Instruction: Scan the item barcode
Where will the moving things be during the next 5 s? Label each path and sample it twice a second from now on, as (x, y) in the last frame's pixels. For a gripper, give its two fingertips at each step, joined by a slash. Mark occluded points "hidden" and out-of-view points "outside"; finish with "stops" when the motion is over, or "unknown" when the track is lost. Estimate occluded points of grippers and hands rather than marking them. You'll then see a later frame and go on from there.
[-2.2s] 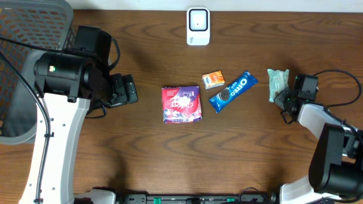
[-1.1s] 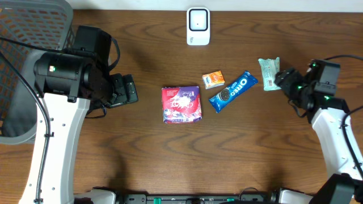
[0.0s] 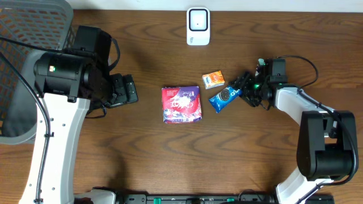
blue Oreo pack: (233, 92) (236, 95) (239, 98) (241, 99) (242, 97) (243, 95) (244, 95) (245, 96) (245, 96) (247, 97) (245, 92)
robot's right gripper: (230, 84)/(240, 95) (228, 84)/(238, 93) (232, 93)/(232, 93) (251, 82)/(251, 82) (245, 92)/(246, 92) (221, 100)/(229, 98) (232, 79)/(238, 79) (245, 94)/(252, 95) (243, 98)/(243, 98) (250, 95)/(250, 95) (248, 96)/(251, 96)

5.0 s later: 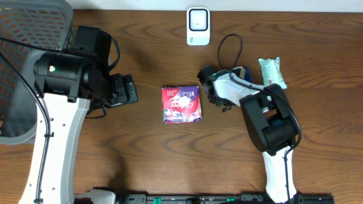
blue Oreo pack: (245, 92) (236, 95) (236, 95) (236, 95) (240, 95) (244, 86) hidden (243, 91) (243, 91) (248, 90) (257, 89)
robot's right gripper: (248, 96)/(251, 96) (224, 97)/(234, 95) (235, 83)/(252, 85) (228, 89)/(238, 92) (241, 91)/(241, 91) (245, 79)/(245, 79) (239, 87)/(244, 87) (242, 68)/(250, 69) (232, 93)/(233, 93) (238, 89)/(238, 89) (251, 81)/(251, 81)

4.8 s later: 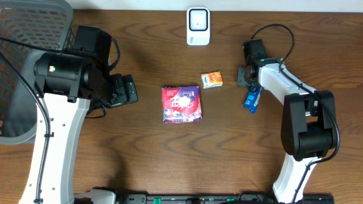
small orange packet: (212, 80) (212, 80) (212, 80) (212, 80) (211, 80) (203, 75) (201, 72) (221, 75) stops
robot's right gripper: (249, 80)/(249, 80) (244, 77)/(247, 77) (248, 104)/(248, 104) (222, 79)/(237, 83) (211, 84)/(221, 90) (203, 78)/(210, 84) (208, 77)/(208, 77) (229, 83)/(229, 83) (240, 70)/(240, 70) (223, 74)/(231, 76) (219, 79)/(227, 77)

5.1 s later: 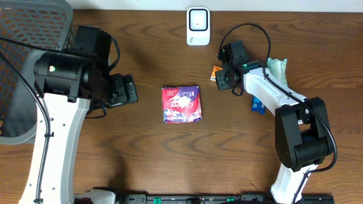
small orange packet: (221, 75) (220, 75) hidden (225, 81) (231, 87) (231, 87) hidden hidden hidden hidden hidden
robot's right gripper: (221, 81)/(226, 80) (198, 95)/(206, 93) (210, 63)/(221, 60) (221, 70)/(232, 68) (221, 71)/(236, 69) (222, 78)/(238, 72) (226, 92)/(234, 86) (230, 86)/(230, 86) (220, 88)/(237, 84) (224, 94)/(234, 89) (232, 85)/(232, 85)

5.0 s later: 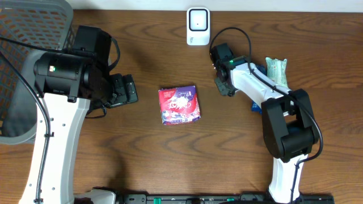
red and purple square package: (179, 105) (179, 105) (179, 105) (179, 105) (179, 105) (179, 105) (181, 104) (195, 91) (219, 58) (205, 74) (185, 87)
robot's right gripper: (232, 85)/(232, 85) (231, 81)/(231, 81) (228, 85)/(231, 86) (202, 83)/(226, 84) (178, 94)/(197, 93) (184, 94)/(199, 94) (187, 103)/(189, 103) (206, 81)/(207, 80) (222, 55)/(222, 55) (202, 76)/(204, 74) (175, 82)/(196, 73)

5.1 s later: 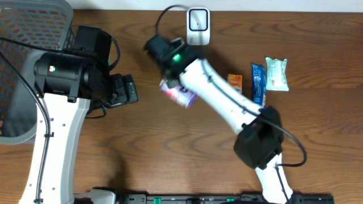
robot's right gripper: (176, 76)/(199, 69) (183, 85)/(194, 83) (176, 116)/(176, 116) (190, 106)/(190, 106) (201, 94)/(209, 93) (259, 69)/(290, 76) (289, 80)/(314, 92) (287, 69)/(308, 81) (286, 65)/(305, 73) (279, 74)/(290, 80) (278, 73)/(290, 78)

